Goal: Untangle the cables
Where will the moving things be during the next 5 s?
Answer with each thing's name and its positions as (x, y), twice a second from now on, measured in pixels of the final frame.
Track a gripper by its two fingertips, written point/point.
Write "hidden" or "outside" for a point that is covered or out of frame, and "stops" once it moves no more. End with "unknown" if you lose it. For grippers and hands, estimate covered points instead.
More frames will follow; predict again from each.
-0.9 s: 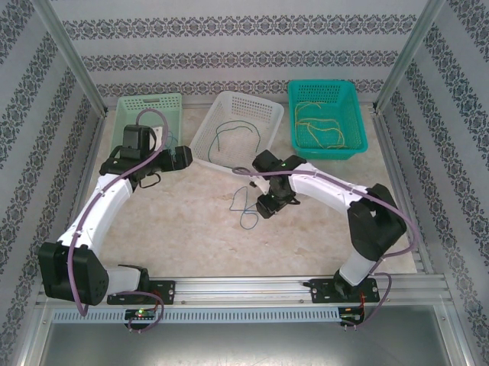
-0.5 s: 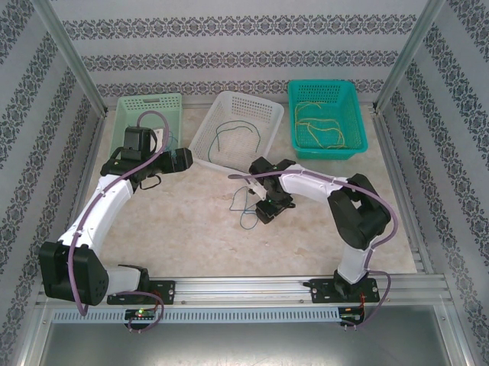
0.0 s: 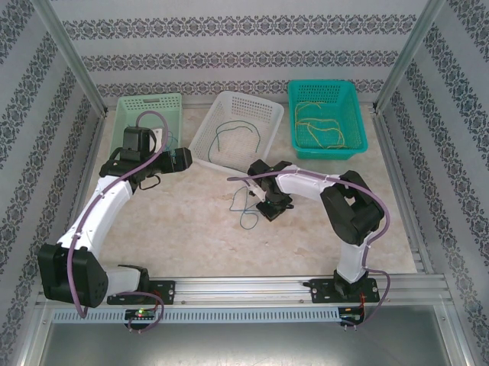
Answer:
thin blue cable: (244, 207) (248, 205) (227, 170) (219, 146) (218, 134) (219, 129) (223, 128) (238, 116) (262, 102) (244, 119) (247, 113)
robot's left gripper: (163, 160)/(189, 157) (164, 161)/(189, 158) (169, 152)/(194, 156) (189, 157)/(209, 166) (193, 149)/(213, 160) (203, 138)/(221, 149) (228, 143)/(233, 147) (226, 161)/(230, 163) (218, 166)/(222, 169) (221, 140)/(240, 156) (241, 116)/(261, 133)
robot's right gripper: (273, 217)/(273, 216) (264, 192)/(264, 192) (258, 141)/(258, 140) (247, 112)/(247, 112) (245, 95)/(245, 95) (239, 89)/(239, 89) (240, 81)/(240, 81) (276, 59)/(276, 59) (289, 56)/(289, 56) (287, 57)/(287, 57) (269, 61)/(269, 61)

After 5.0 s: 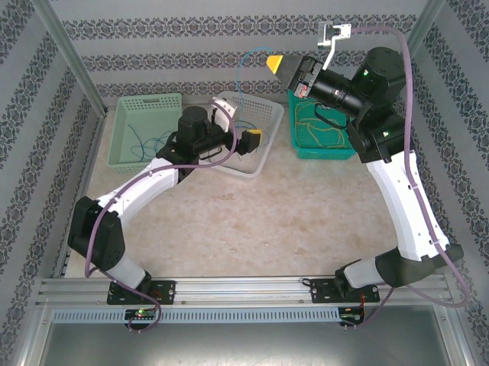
thin blue cable: (247, 113) (248, 117) (248, 128) (237, 135) (205, 136) (163, 116) (133, 122) (132, 132) (138, 141) (143, 150) (144, 149)
robot's left gripper: (241, 115)/(261, 132) (261, 121)/(261, 122) (253, 142)/(253, 142) (239, 153)/(239, 154) (188, 135)/(188, 136) (133, 100)/(133, 100) (124, 104)/(124, 104) (132, 111)/(133, 111) (126, 121)/(147, 113) (117, 136)/(142, 128) (142, 171)/(168, 169)
robot's right gripper: (269, 61)/(269, 61) (271, 60)/(271, 60) (302, 44)/(302, 44) (302, 59)/(302, 59) (246, 100)/(248, 101) (199, 115)/(214, 123) (218, 113)/(234, 122) (229, 120)/(246, 129) (249, 126)/(267, 135) (294, 153)/(320, 154) (313, 176)/(340, 175)

